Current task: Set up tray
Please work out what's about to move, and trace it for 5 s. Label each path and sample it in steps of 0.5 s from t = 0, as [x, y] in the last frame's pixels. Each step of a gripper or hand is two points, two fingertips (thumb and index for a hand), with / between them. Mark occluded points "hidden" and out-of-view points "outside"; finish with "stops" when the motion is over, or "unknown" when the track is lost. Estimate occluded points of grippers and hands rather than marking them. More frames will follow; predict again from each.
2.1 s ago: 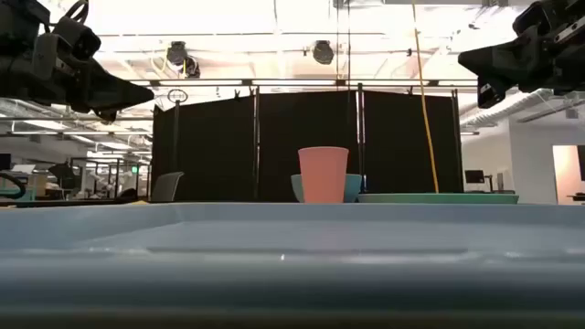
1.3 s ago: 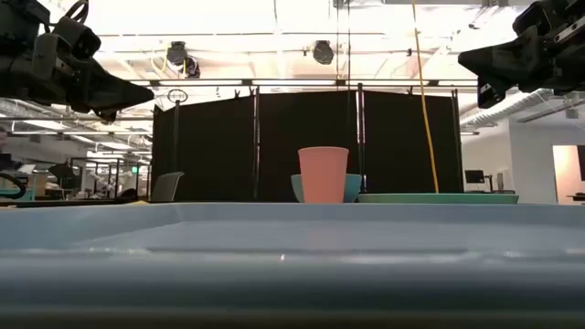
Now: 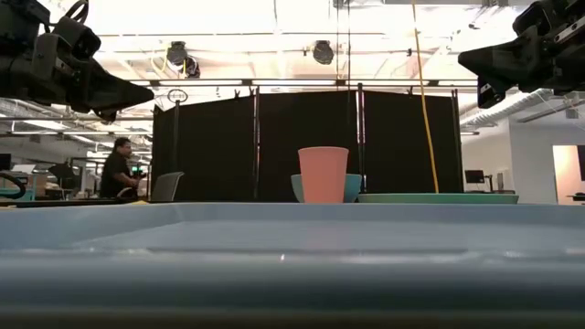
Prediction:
robot's left gripper: [154, 95]/[153, 94] [154, 95]/[153, 94] [154, 95]/[153, 94] [154, 95]/[153, 94] [154, 95]/[153, 94] [155, 92]/[153, 90] [156, 83]/[154, 82] [155, 90]/[154, 89] [155, 92]/[154, 90] [155, 97]/[154, 95] [155, 97]/[154, 95]
robot's right gripper: [458, 86]/[458, 86] [458, 86]/[458, 86] [458, 86]/[458, 86] [458, 86]/[458, 86] [458, 85]/[458, 85] [458, 64]/[458, 64] [443, 69]/[443, 69] [425, 104]/[425, 104] [430, 166]/[432, 166] [429, 181]/[442, 181] [439, 199]/[451, 197]

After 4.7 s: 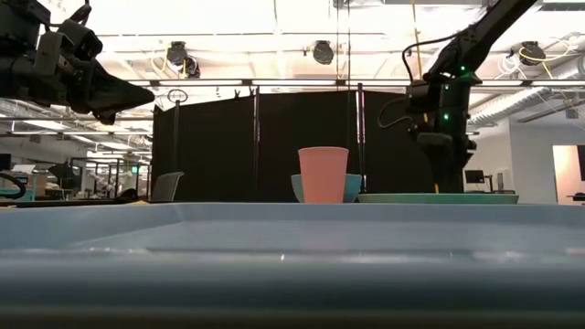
green plate: [438, 200] [438, 200] [438, 200] [436, 196] [428, 193] [418, 181] [403, 133] [431, 75] [491, 75] [535, 147] [542, 190]
blue bowl: [326, 190] [326, 190] [326, 190] [326, 190] [321, 190] [315, 190] stops
robot's right gripper: [436, 189]/[449, 188] [437, 204]/[450, 202] [438, 206]/[449, 205] [447, 213]/[453, 211] [448, 221]/[448, 221] [443, 173]/[443, 173] [430, 120]/[430, 120] [434, 86]/[434, 86] [439, 102]/[439, 102] [468, 156]/[468, 156] [491, 204]/[491, 204]

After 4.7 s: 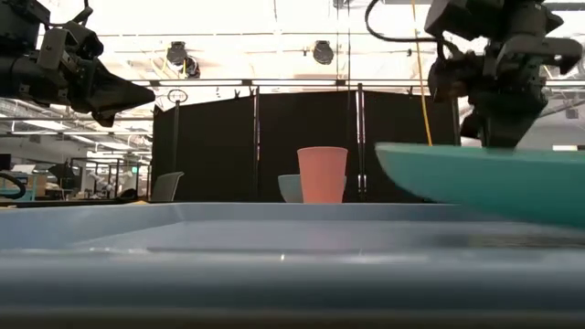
green plate: [544, 185] [540, 194] [536, 204] stops
human hand: outside outside outside outside outside outside outside outside outside [219, 0]/[207, 13] [245, 0]/[223, 89]
robot's left gripper: [155, 96]/[154, 94] [155, 96]/[154, 94] [155, 96]/[154, 94] [155, 96]/[154, 94] [155, 98]/[154, 96] [155, 98]/[154, 96] [168, 99]/[169, 96] [259, 105]/[261, 104] [308, 128]/[311, 127] [301, 157]/[310, 157] [305, 176]/[313, 180]
robot's right gripper: [486, 176]/[486, 176] [492, 211]/[492, 211] [483, 195]/[479, 199] [455, 115]/[448, 125] [423, 63]/[423, 63] [428, 74]/[428, 74] [433, 87]/[433, 87] [431, 95]/[431, 95] stops

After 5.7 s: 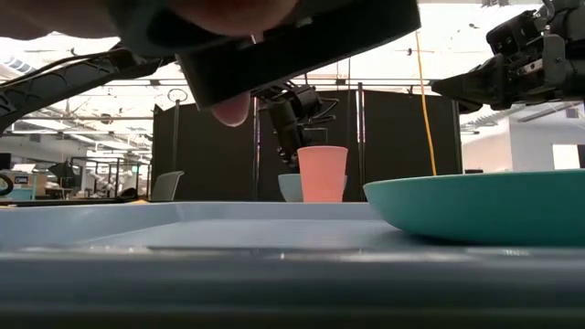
blue bowl: [313, 190] [314, 166] [307, 126] [289, 47] [272, 4] [266, 0] [346, 0] [462, 34] [544, 111] [539, 141] [548, 146]
robot's left gripper: [308, 180]/[311, 183] [312, 173]/[312, 173] [296, 123]/[296, 123] [307, 52]/[307, 52] [285, 0]/outside outside outside [454, 43]/[455, 42] [488, 100]/[488, 100] [480, 120]/[481, 120] [492, 132]/[493, 132]
robot's right gripper: [431, 102]/[431, 102] [431, 102]/[431, 102] [431, 101]/[431, 101] [431, 102]/[431, 102] [433, 101]/[433, 101] [434, 97]/[434, 97] [428, 100]/[428, 100] [426, 107]/[426, 107] [423, 114]/[423, 114] [423, 118]/[423, 118] [424, 120]/[424, 120]

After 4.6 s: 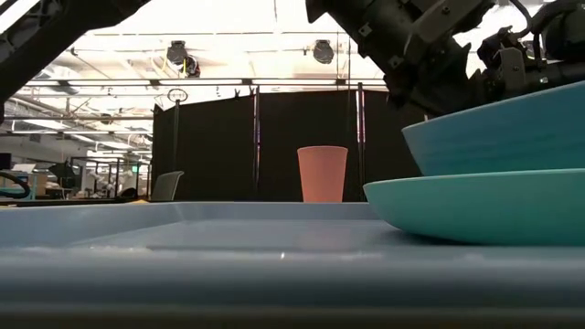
blue bowl: [537, 146] [551, 146] [548, 145] [558, 143] [558, 143] [558, 143] [558, 143] [558, 143] [558, 143] [558, 143] [562, 143]
robot's left gripper: [481, 120]/[481, 119] [492, 136]/[493, 135] [496, 132]/[498, 131] [491, 103]/[501, 99] [335, 147]/[335, 147] [342, 154]/[341, 154] [385, 122]/[385, 122] [409, 114]/[409, 114] [421, 107]/[421, 107] [396, 139]/[396, 139] [429, 131]/[429, 131]

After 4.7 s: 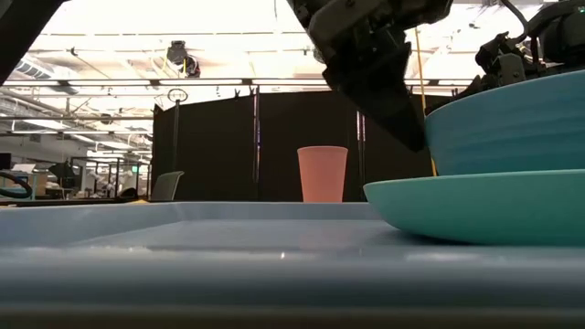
blue bowl: [558, 143] [566, 143] [574, 143] stops
robot's left gripper: [420, 137]/[420, 137] [433, 128]/[433, 128] [346, 66]/[346, 66] [254, 76]/[254, 76] [189, 65]/[189, 65] [171, 92]/[171, 92] [176, 75]/[175, 74] [175, 79]/[175, 79] stops
robot's right gripper: [424, 125]/[424, 125] [424, 124]/[424, 124] [425, 128]/[425, 128] [425, 126]/[425, 126] [425, 125]/[425, 125] [424, 121]/[424, 121] [378, 94]/[378, 94] [324, 96]/[330, 103] [324, 148]/[332, 154] [321, 148]/[327, 151] [320, 148]/[327, 151]

